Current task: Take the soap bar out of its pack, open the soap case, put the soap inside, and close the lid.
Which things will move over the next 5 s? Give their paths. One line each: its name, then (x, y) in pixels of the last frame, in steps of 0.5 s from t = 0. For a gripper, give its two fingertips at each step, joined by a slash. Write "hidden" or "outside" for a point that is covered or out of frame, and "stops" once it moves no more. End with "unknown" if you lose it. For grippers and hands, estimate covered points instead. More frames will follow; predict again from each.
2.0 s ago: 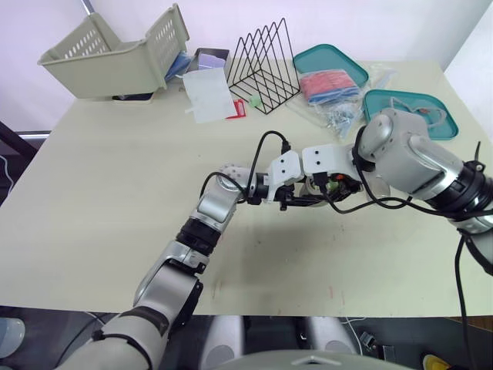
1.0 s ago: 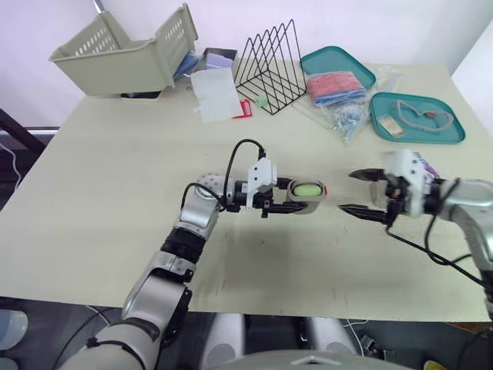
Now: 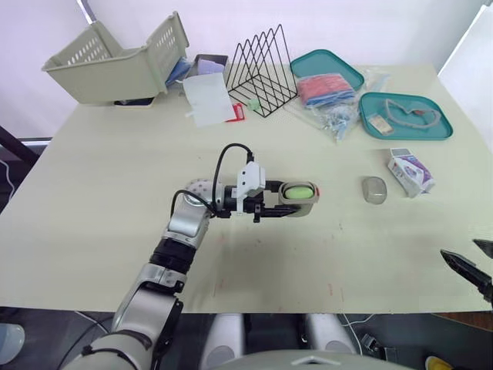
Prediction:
translucent grey soap case with red latch: (298, 199) (302, 198) (306, 197) stops
green soap bar: (298, 196) (302, 195) (306, 194) stops
clear grey soap case lid: (375, 190) (375, 190) (375, 190) (375, 190) (362, 183) (350, 175) (337, 171) (321, 183) (315, 189) stops
left gripper: (300, 209)/(297, 187) (304, 208)/(301, 186) (308, 208)/(305, 185) stops
right gripper: (440, 250)/(472, 240) (414, 231)/(437, 221) (387, 212)/(401, 202) (361, 193)/(365, 183) (354, 189)/(359, 174) (346, 186)/(352, 166) (337, 186)/(343, 161) (325, 197)/(326, 171) (319, 201)/(319, 175) (316, 201)/(315, 175) (314, 201)/(313, 175)

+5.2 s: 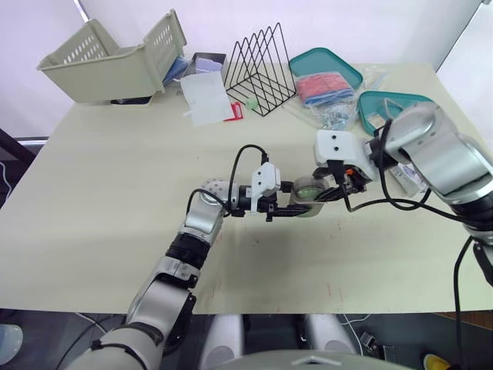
right gripper: (313, 200)/(313, 175) (313, 199)/(312, 173) (314, 200)/(313, 174) (314, 202)/(313, 174) (317, 207)/(315, 173) (329, 189)/(328, 168) (341, 171)/(341, 164) (324, 156)/(324, 153) (285, 180)/(285, 177) (281, 187)/(281, 183) (282, 188)/(282, 185)

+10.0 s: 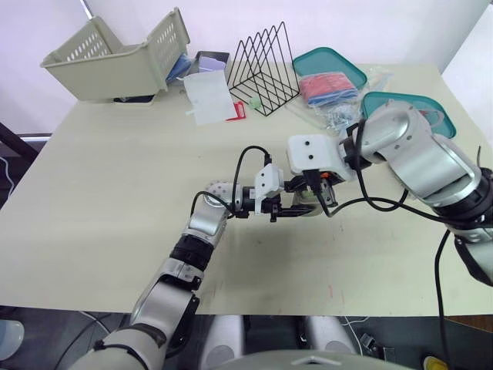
translucent grey soap case with red latch: (313, 198) (313, 198) (313, 198) (313, 198) (313, 198) (313, 198) (312, 198) (308, 198) (302, 196) stops
green soap bar: (313, 196) (313, 196) (313, 196) (313, 196) (313, 196) (313, 196) (312, 196) (309, 195) (303, 193) (300, 192) (299, 192)
clear grey soap case lid: (313, 190) (313, 190) (313, 190) (314, 190) (315, 190) (315, 190) (315, 191) (311, 190) (304, 186) stops
left gripper: (316, 209)/(313, 187) (316, 209)/(313, 187) (316, 209)/(313, 187) (316, 209)/(313, 187) (316, 209)/(313, 187) (316, 209)/(313, 187) (314, 210)/(312, 187) (310, 209)/(307, 186) (304, 205)/(301, 183) stops
right gripper: (287, 189)/(287, 186) (280, 190)/(280, 187) (287, 189)/(287, 186) (288, 189)/(288, 186) (290, 189)/(290, 186) (292, 189)/(292, 186) (303, 183)/(303, 180) (317, 174)/(317, 171) (313, 169)/(313, 166) (307, 183)/(307, 180) (316, 169)/(316, 166)

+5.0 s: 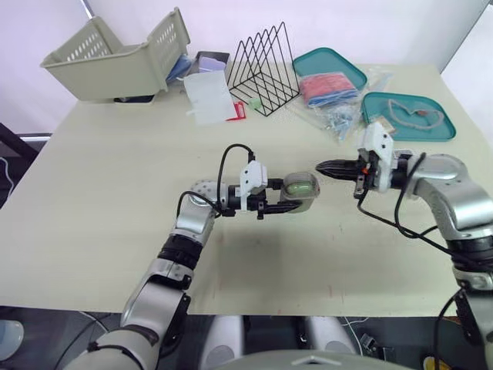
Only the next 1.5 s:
translucent grey soap case with red latch: (299, 195) (297, 196) (294, 214) (297, 227)
green soap bar: (299, 192) (297, 193) (293, 212) (296, 225)
clear grey soap case lid: (300, 185) (299, 184) (294, 192) (297, 202)
left gripper: (302, 203)/(298, 183) (300, 203)/(297, 183) (298, 214)/(295, 202) (303, 218)/(300, 214)
right gripper: (316, 169)/(316, 166) (330, 221)/(338, 192) (333, 234)/(339, 197) (331, 230)/(338, 194)

